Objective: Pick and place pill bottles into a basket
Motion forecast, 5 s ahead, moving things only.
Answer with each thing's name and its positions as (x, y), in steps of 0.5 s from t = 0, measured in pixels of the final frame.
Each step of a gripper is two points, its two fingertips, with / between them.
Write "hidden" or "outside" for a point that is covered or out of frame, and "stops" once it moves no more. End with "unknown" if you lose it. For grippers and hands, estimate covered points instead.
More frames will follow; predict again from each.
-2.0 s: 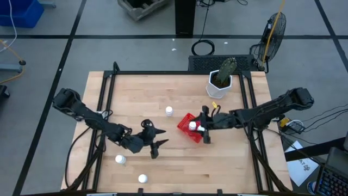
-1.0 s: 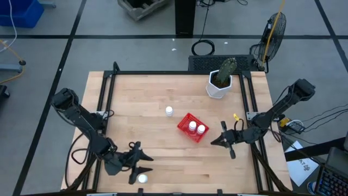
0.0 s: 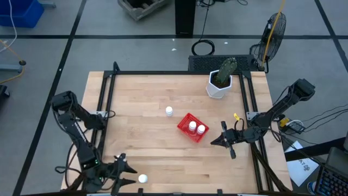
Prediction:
white pill bottle: (143, 179) (143, 179) (143, 179) (143, 179) (145, 179) (146, 178) (147, 177) (148, 176) (150, 174) (155, 167) (167, 156)
white pill bottle: hidden (121, 160) (118, 160) (111, 160) (114, 164) (117, 167) hidden hidden hidden (114, 169) (114, 169)
robot's left gripper: (137, 174)/(136, 183) (136, 172)/(134, 181) (138, 174)/(137, 183) (137, 172)/(137, 181) (140, 172)/(141, 180) (143, 176)/(143, 184) (144, 172)/(145, 183) (149, 170)/(150, 181) (152, 172)/(152, 180) (156, 167)/(157, 173) (170, 155)/(170, 161)
robot's right gripper: (211, 143)/(211, 143) (211, 143)/(211, 143) (211, 143)/(211, 143) (211, 143)/(211, 143) (211, 143)/(211, 143) (211, 142)/(211, 142) (211, 141)/(211, 141) (211, 141)/(211, 141) (211, 141)/(211, 141) (212, 144)/(212, 144) (213, 151)/(210, 143)

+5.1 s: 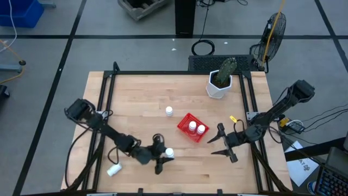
white pill bottle: (170, 154) (180, 147) (180, 143) (180, 141) (180, 141) (181, 140) (186, 138) (190, 135) (194, 133) stops
robot's left gripper: (173, 153)/(174, 159) (183, 143)/(184, 150) (181, 140)/(182, 146) stops
robot's right gripper: (211, 153)/(207, 143) (195, 148)/(193, 136) (184, 145)/(182, 134) (179, 145)/(178, 135) (179, 144)/(178, 136) (180, 144)/(179, 138) (185, 141)/(184, 135) (193, 134)/(194, 129) stops

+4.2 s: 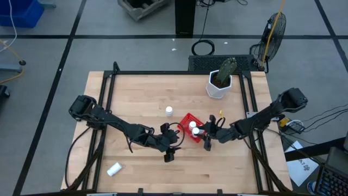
robot's left gripper: (180, 138)/(181, 147) (180, 138)/(181, 148) (180, 138)/(181, 148) (180, 138)/(181, 148) (179, 138)/(180, 148) (166, 130)/(168, 138) (156, 126)/(161, 131) (160, 117)/(166, 123) (162, 113)/(170, 122) (164, 111)/(172, 118) (166, 109)/(171, 114)
robot's right gripper: (194, 133)/(195, 128) (193, 134)/(195, 129) (194, 134)/(195, 129) (194, 135)/(195, 129) (193, 135)/(195, 129) (194, 141)/(195, 134) (199, 149)/(199, 142) (201, 151)/(201, 144) stops

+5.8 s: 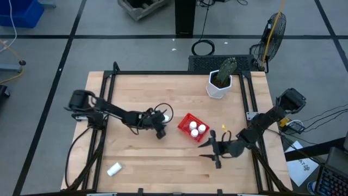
white pill bottle: (165, 119) (170, 134) (178, 139) (180, 139) (181, 139) (182, 139) (181, 136) (183, 130) (185, 123) (187, 122) (189, 121)
robot's left gripper: (164, 120)/(166, 125) (170, 135)/(171, 141) (177, 139)/(178, 146) (180, 139)/(180, 146) (181, 138)/(181, 145) (182, 138)/(182, 145) (178, 131)/(179, 143) (173, 123)/(175, 138) stops
robot's right gripper: (199, 155)/(199, 148) (195, 155)/(193, 146) (189, 147)/(187, 134) (186, 142)/(184, 131) (181, 144)/(179, 133) (181, 141)/(180, 136) (181, 140)/(180, 135) (181, 133)/(181, 128) (182, 123)/(183, 118) (185, 124)/(186, 119) (187, 123)/(188, 118)

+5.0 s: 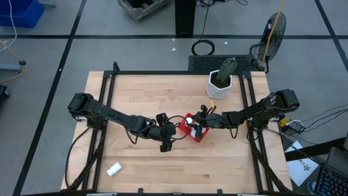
white pill bottle: (114, 169) (114, 169) (114, 169) (114, 169) (114, 169) (114, 169) hidden hidden hidden hidden (147, 140)
robot's left gripper: (173, 124)/(175, 139) (173, 124)/(175, 139) (173, 125)/(175, 140) (170, 130)/(172, 145) (158, 141)/(163, 155) (131, 154)/(140, 166) (114, 163)/(124, 173) (112, 162)/(122, 172) (115, 165)/(122, 172) (124, 159)/(128, 163) (146, 138)/(150, 143)
robot's right gripper: (187, 123)/(188, 118) (187, 123)/(188, 118) (187, 123)/(188, 117) (185, 127)/(186, 121) (191, 148)/(190, 141) (198, 160)/(196, 153) (199, 161)/(197, 153) (200, 163)/(198, 156) stops

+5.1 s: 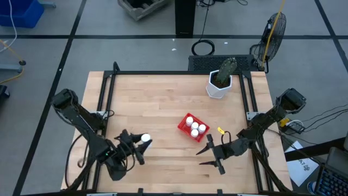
white pill bottle: (147, 140) (156, 132) (166, 123) (176, 114) (176, 114) (176, 113) (174, 121) (185, 117) (189, 128) (188, 141) (186, 144)
robot's left gripper: (148, 134)/(152, 140) (171, 128)/(173, 136) (175, 111)/(175, 121) (178, 108)/(177, 117) (179, 109)/(178, 117) (179, 107)/(178, 117) (177, 107)/(176, 120) (175, 115)/(176, 129) (174, 119)/(176, 130) (182, 128)/(183, 140) (183, 132)/(183, 142)
robot's right gripper: (199, 164)/(196, 155) (195, 156)/(191, 142) (196, 135)/(194, 120) (185, 124)/(184, 109) (180, 124)/(178, 109) (179, 120)/(178, 113) (177, 125)/(176, 119) (190, 121)/(190, 114) (198, 126)/(197, 120) (195, 140)/(192, 135) (193, 143)/(190, 138)

